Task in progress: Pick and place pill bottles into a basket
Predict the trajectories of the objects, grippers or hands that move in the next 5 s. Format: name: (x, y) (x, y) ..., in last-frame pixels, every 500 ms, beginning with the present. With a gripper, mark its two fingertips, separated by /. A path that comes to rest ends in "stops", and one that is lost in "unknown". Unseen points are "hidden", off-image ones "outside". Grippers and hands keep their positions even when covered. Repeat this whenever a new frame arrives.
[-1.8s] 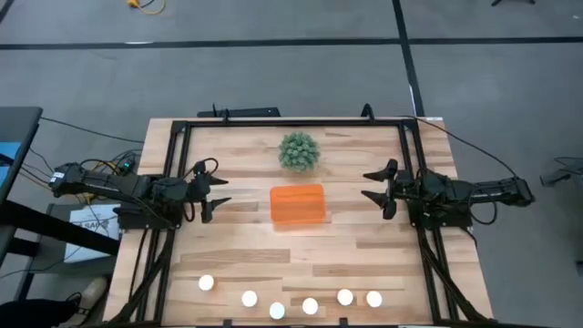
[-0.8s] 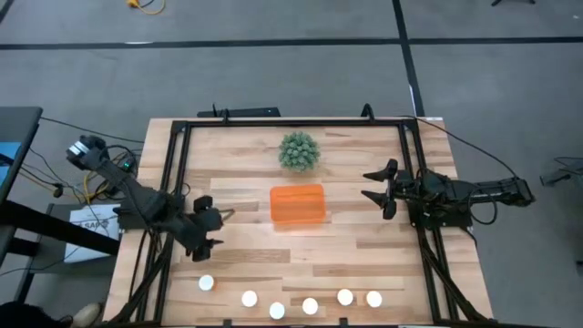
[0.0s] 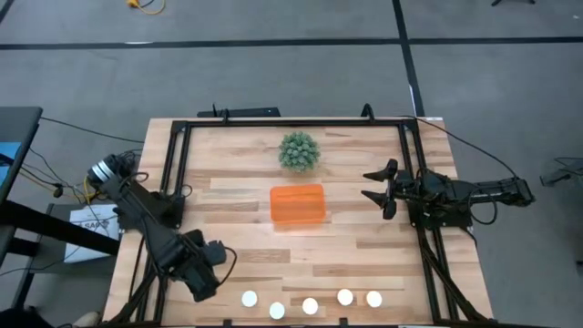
amber pill bottle with white cap: hidden (208, 283) (208, 283) (208, 283) (209, 282) (218, 272) (238, 247) (253, 213) (266, 197) (275, 195) (277, 196)
robot's left gripper: (206, 260)/(211, 279) (205, 271)/(212, 293) (203, 267)/(211, 287) (204, 270)/(212, 290) (204, 271)/(211, 289) (214, 263)/(218, 273) (237, 232)/(242, 242) (249, 203)/(255, 213) (271, 190)/(276, 201) stops

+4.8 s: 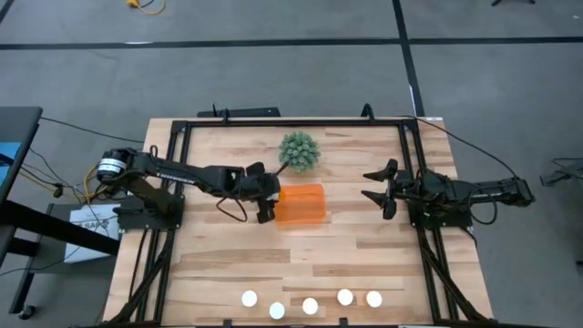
orange plastic basket: (297, 204) (291, 203) (289, 202) (289, 202) (288, 202) (288, 202) (286, 200) stops
robot's left gripper: (276, 189)/(278, 200) (275, 188)/(277, 199) (268, 188)/(270, 199) (270, 188)/(272, 199) (272, 191)/(273, 201) (270, 188)/(272, 201) (268, 180)/(270, 198) (273, 178)/(274, 198) (253, 222)/(256, 244) (247, 274)/(249, 299) (245, 287)/(244, 312)

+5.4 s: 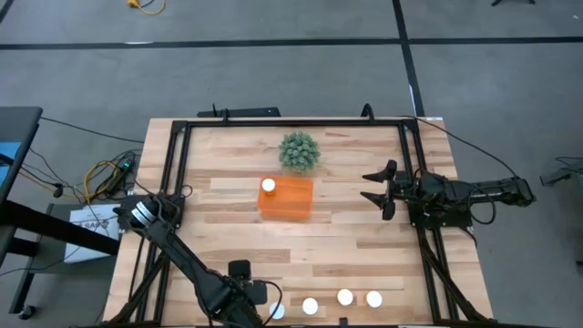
robot's left gripper: (248, 284)/(248, 308) (251, 284)/(250, 307) (252, 280)/(252, 297) (264, 243)/(265, 256) (282, 201)/(284, 212) (304, 181)/(305, 193) (305, 181)/(306, 193) (307, 183)/(309, 194) (305, 179)/(306, 194) (303, 193)/(303, 210) (280, 257)/(277, 278)

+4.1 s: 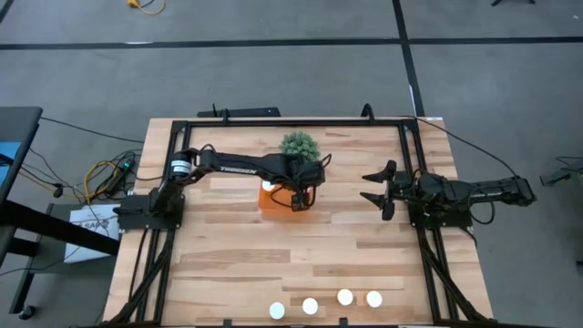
amber pill bottle with white cap: (277, 311) (277, 311) (277, 311) (277, 311) (277, 311) (277, 311) (277, 311) (278, 310) (282, 301) (296, 269) (299, 225)
robot's left gripper: (303, 180)/(305, 195) (300, 203)/(299, 222) (276, 266)/(272, 288) (267, 295)/(262, 316) (265, 294)/(259, 313) (269, 298)/(264, 317) (276, 303)/(270, 321) (284, 301)/(277, 319) (287, 298)/(283, 311) (303, 261)/(303, 273) (304, 209)/(307, 220)

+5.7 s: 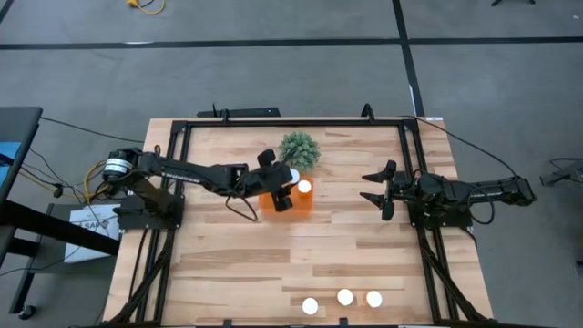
robot's left gripper: (293, 172)/(297, 182) (296, 178)/(300, 187) (294, 180)/(297, 189) (290, 178)/(294, 187) (293, 180)/(297, 189) (290, 184)/(293, 192) (289, 179)/(293, 187) (293, 174)/(298, 188) (293, 220)/(289, 240) (275, 267)/(269, 287) (285, 289)/(276, 308)

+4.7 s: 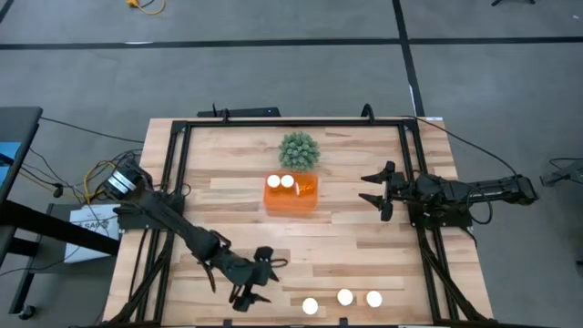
amber pill bottle with white cap: (310, 306) (310, 306) (310, 306) (310, 306) (310, 306) (312, 302) (318, 288) (323, 263) (315, 236) (300, 211) (287, 198)
robot's left gripper: (279, 281)/(271, 301) (290, 286)/(282, 305) (304, 291)/(296, 309) (309, 291)/(302, 310) (313, 292)/(305, 311) (321, 297)/(313, 314) (326, 285)/(321, 298) (333, 257)/(330, 269) (325, 227)/(324, 240) (305, 201)/(305, 213) (290, 185)/(292, 197)

